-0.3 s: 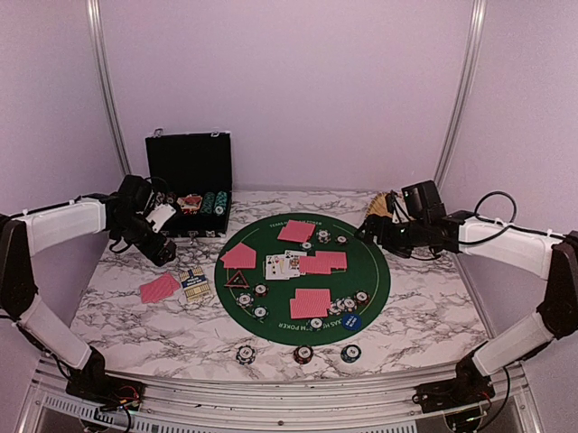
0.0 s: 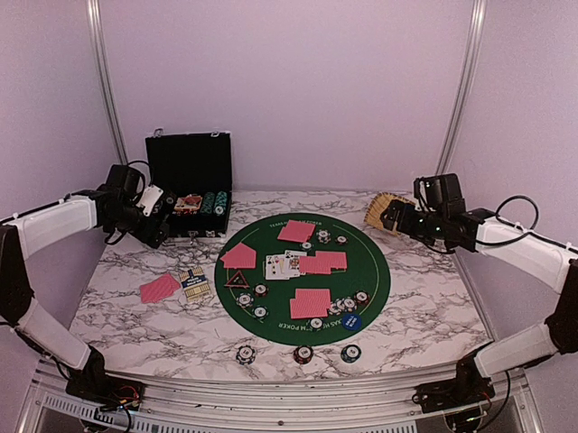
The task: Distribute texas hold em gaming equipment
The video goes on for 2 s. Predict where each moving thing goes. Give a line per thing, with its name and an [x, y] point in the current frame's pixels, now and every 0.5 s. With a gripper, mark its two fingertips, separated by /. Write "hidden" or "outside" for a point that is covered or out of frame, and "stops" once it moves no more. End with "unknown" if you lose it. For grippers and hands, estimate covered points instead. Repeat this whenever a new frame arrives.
robot's left gripper: [141, 220]/[167, 237] [127, 225]/[155, 233] [133, 235]/[161, 240] [128, 241]/[156, 246] [126, 236]/[154, 240]
robot's right gripper: [381, 216]/[411, 228] [427, 235]/[460, 243] [436, 245]/[469, 252] [428, 246]/[461, 249] [435, 231]/[466, 237]

